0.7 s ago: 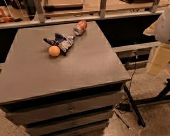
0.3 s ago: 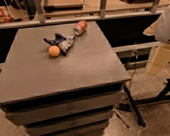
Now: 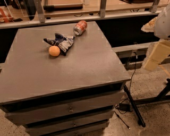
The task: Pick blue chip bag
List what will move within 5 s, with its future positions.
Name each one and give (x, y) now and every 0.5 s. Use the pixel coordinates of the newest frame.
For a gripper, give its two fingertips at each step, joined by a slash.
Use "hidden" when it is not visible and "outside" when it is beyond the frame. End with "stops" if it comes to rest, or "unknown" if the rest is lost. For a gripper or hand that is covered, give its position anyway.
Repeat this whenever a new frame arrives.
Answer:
robot gripper: (143, 71)/(142, 29) (125, 57)/(130, 19) (112, 51)/(121, 17) (101, 49)/(112, 19) (89, 46)/(104, 21) (83, 49)/(97, 25) (77, 51)/(90, 28) (71, 53)/(83, 31) (66, 54)/(77, 32) (59, 53)/(71, 33) (57, 54)/(67, 35)

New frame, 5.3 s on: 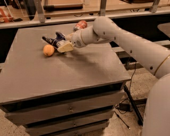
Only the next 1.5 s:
blue chip bag: (60, 42) (58, 41) (57, 38) (56, 34)
orange: (49, 50) (45, 49) (46, 50) (44, 52)
robot gripper: (58, 50)/(65, 37) (59, 48)/(60, 41) (58, 43)/(58, 38) (58, 39)/(59, 34)

